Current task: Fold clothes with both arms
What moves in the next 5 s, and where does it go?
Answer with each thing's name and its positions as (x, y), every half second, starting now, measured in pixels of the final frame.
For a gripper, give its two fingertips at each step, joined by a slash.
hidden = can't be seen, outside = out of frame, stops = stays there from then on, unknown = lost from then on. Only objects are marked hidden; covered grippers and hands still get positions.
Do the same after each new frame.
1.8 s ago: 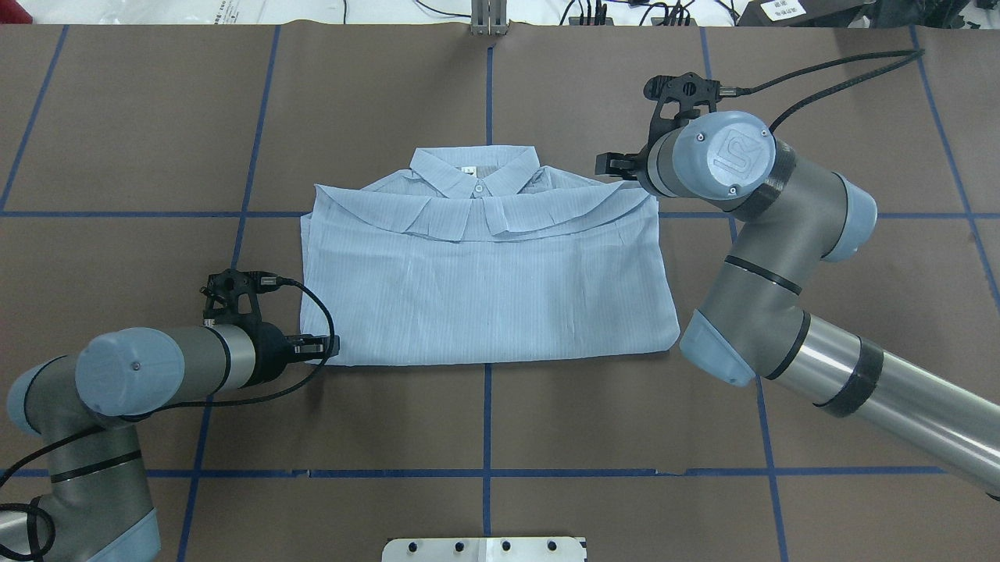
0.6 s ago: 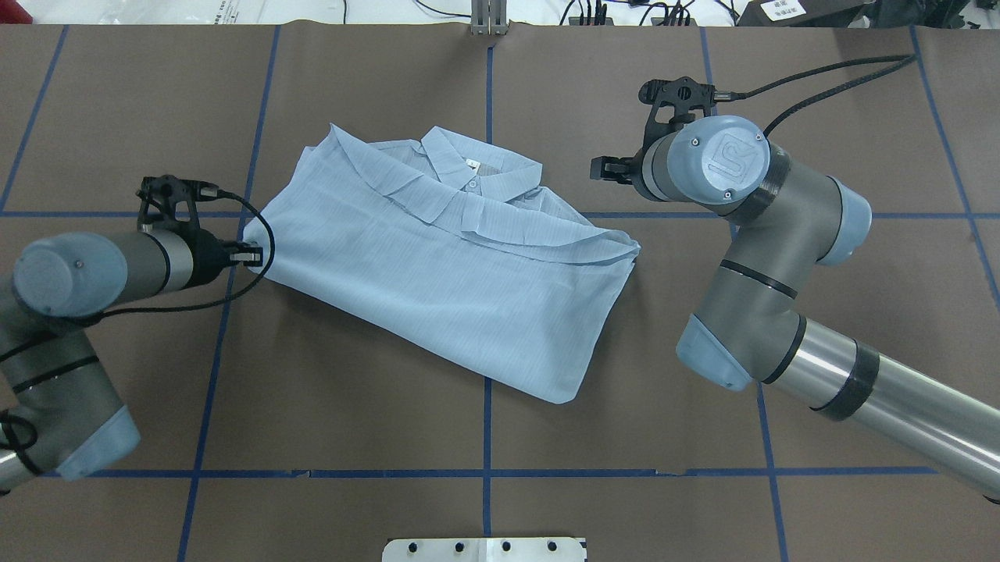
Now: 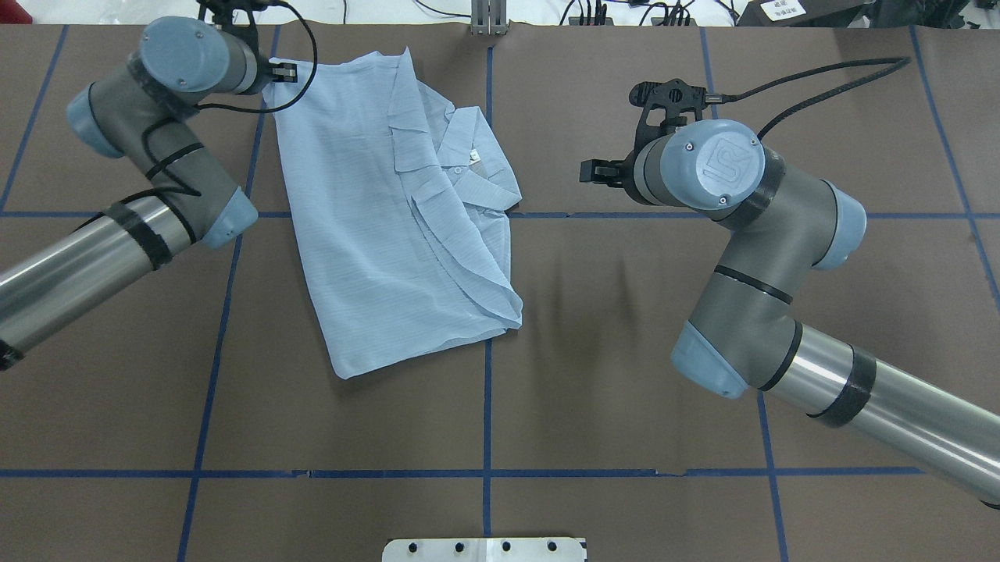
robot's left gripper: (273, 74)/(274, 75) (274, 42)/(286, 44) (200, 51)/(247, 65) (183, 59)/(236, 74) (179, 62)/(232, 77) (178, 62)/(231, 77) (178, 63)/(231, 78) (179, 65)/(232, 80) (181, 67)/(234, 83) stops
robot's right gripper: (597, 176)/(655, 181) (586, 178)/(644, 182) (503, 153)/(561, 156) (407, 171)/(465, 163) (405, 222)/(453, 196) (427, 254)/(467, 224) (441, 275)/(477, 243) (445, 283)/(480, 252) (446, 291)/(481, 260) (455, 281)/(483, 255) (499, 260)/(514, 246)

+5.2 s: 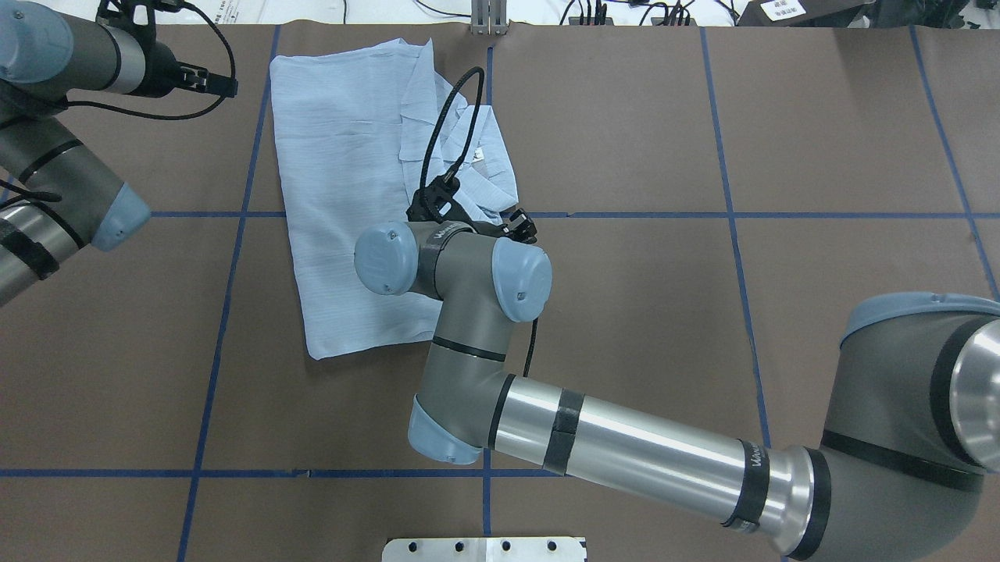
robot's left gripper: (184, 73)/(236, 88) (182, 76)/(234, 91) (181, 76)/(233, 91) (181, 76)/(233, 91) (181, 77)/(232, 92) (178, 79)/(230, 94) (178, 79)/(230, 94) (178, 79)/(230, 94) (179, 79)/(231, 94) (180, 78)/(232, 93) (200, 122)/(250, 127)
robot's right gripper: (521, 248)/(536, 234) (492, 243)/(515, 227) (450, 281)/(474, 265) (462, 293)/(479, 280) (466, 297)/(481, 285) (463, 305)/(477, 293) (472, 295)/(472, 295) (504, 276)/(504, 276) (558, 289)/(558, 289) (530, 270)/(555, 261) (490, 223)/(550, 217)

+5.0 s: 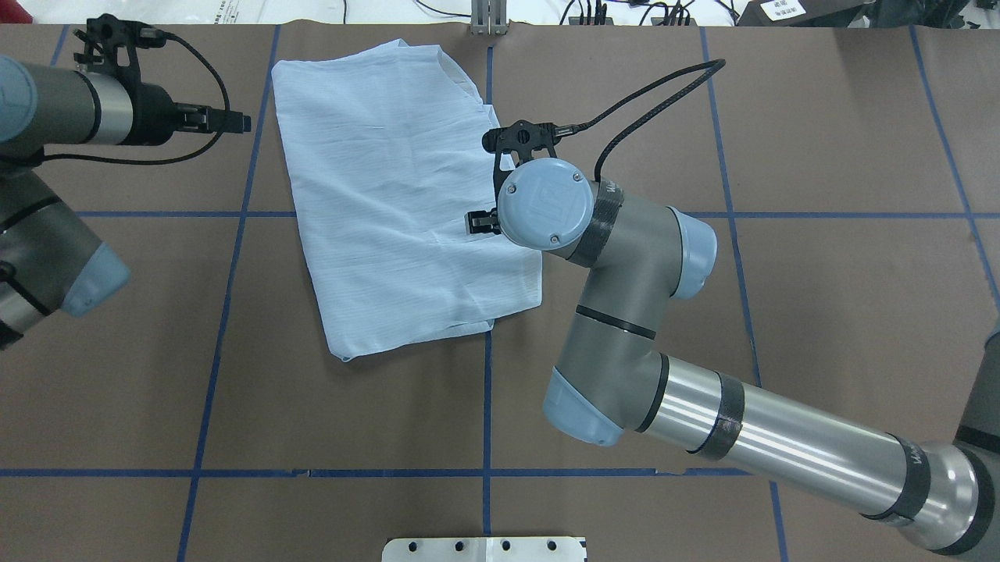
robot's left gripper: (197, 116)/(248, 122) (248, 241)/(296, 228) (294, 312)/(345, 292) (318, 334)/(365, 317) (323, 340)/(367, 325) (332, 344)/(367, 333) (334, 345)/(364, 336) (348, 341)/(349, 340) stops
robot's right gripper: (491, 225)/(551, 218) (486, 207)/(546, 212) (490, 207)/(550, 213) (492, 207)/(552, 213) (493, 208)/(552, 213) (493, 208)/(553, 213) (494, 208)/(553, 214) (481, 223)/(538, 241) (470, 272)/(514, 305) (475, 303)/(508, 337) (469, 306)/(496, 336)

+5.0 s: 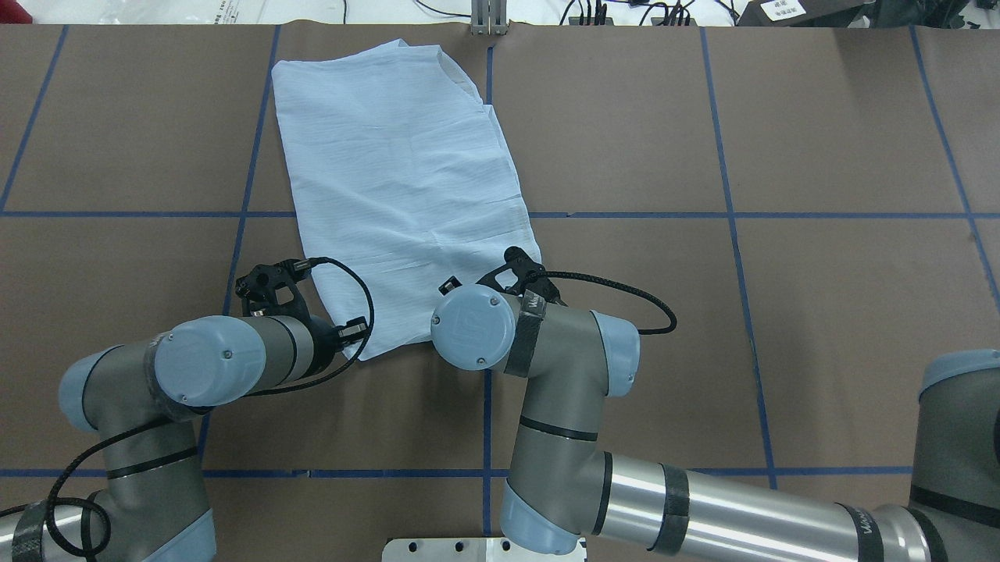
light blue shirt: (403, 203) (403, 203) (403, 203) (403, 203) (403, 203) (416, 230) (432, 262) (447, 294) (449, 294) (447, 284) (439, 257)
robot's left gripper: (352, 337)/(352, 337) (351, 337)/(352, 337) (351, 337)/(351, 337) (351, 337)/(351, 337) (350, 338)/(351, 337) (362, 335)/(363, 335) (384, 341)/(385, 341) (395, 390)/(395, 390) (387, 392)/(388, 392) (368, 328)/(369, 328) (349, 243)/(349, 243)
robot's right gripper: (470, 306)/(496, 336) (470, 308)/(492, 333) (472, 309)/(492, 332) (466, 307)/(482, 327) (470, 312)/(470, 313) (473, 303)/(474, 304) (508, 331)/(508, 331) (521, 391)/(521, 391) (503, 349)/(503, 350) (474, 258)/(475, 258) (449, 204)/(450, 205)

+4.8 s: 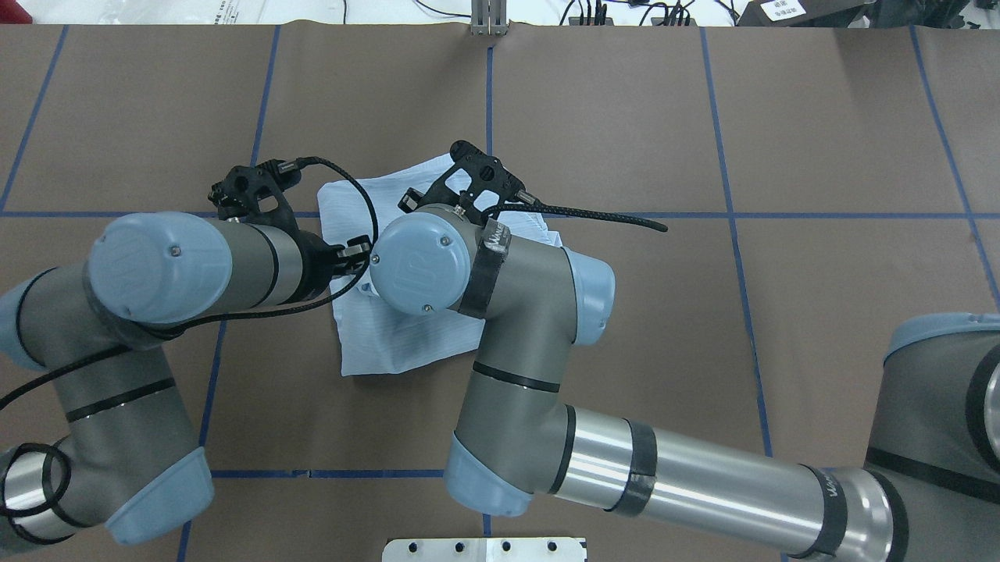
light blue shirt: (441, 262) (436, 247) (434, 241) stops
robot's left gripper: (358, 270)/(358, 269) (341, 203)/(342, 202) (333, 172)/(333, 172) (323, 172)/(327, 171) (291, 167)/(335, 166) (210, 170)/(267, 180) (38, 169)/(96, 196) outside outside outside outside
robot's right gripper: (454, 220)/(454, 220) (444, 187)/(445, 188) (444, 181)/(445, 181) (434, 174)/(435, 174) (403, 132)/(424, 144) (427, 90)/(483, 110) (621, 69)/(684, 68) (906, 72)/(969, 56) outside outside outside

